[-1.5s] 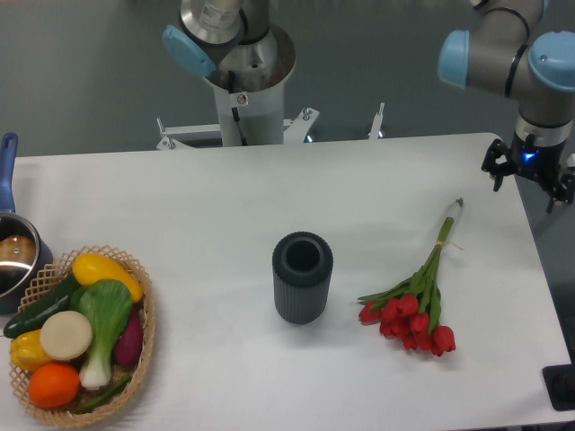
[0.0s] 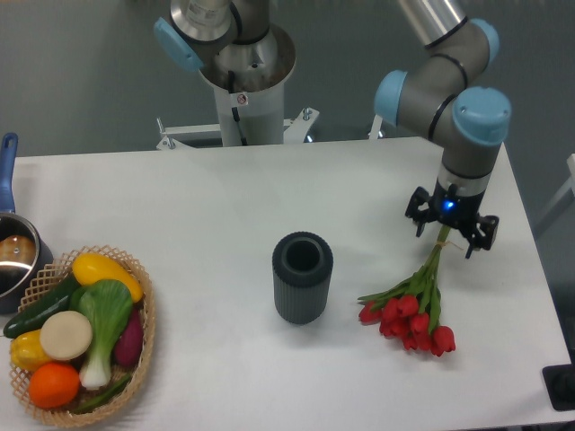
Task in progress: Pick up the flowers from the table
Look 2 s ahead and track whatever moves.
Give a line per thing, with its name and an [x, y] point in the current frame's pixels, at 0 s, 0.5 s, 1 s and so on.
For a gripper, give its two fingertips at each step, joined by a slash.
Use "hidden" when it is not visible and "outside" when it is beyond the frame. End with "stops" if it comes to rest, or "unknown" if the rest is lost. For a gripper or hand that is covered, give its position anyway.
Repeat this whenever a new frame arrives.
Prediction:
red tulip bouquet: [419, 287] [419, 287] [418, 287] [420, 279] [441, 257]
robot gripper: [419, 235]/[467, 257] [402, 259]/[451, 280] [400, 272]/[440, 289] [419, 272]/[433, 278] [439, 250]/[452, 256]

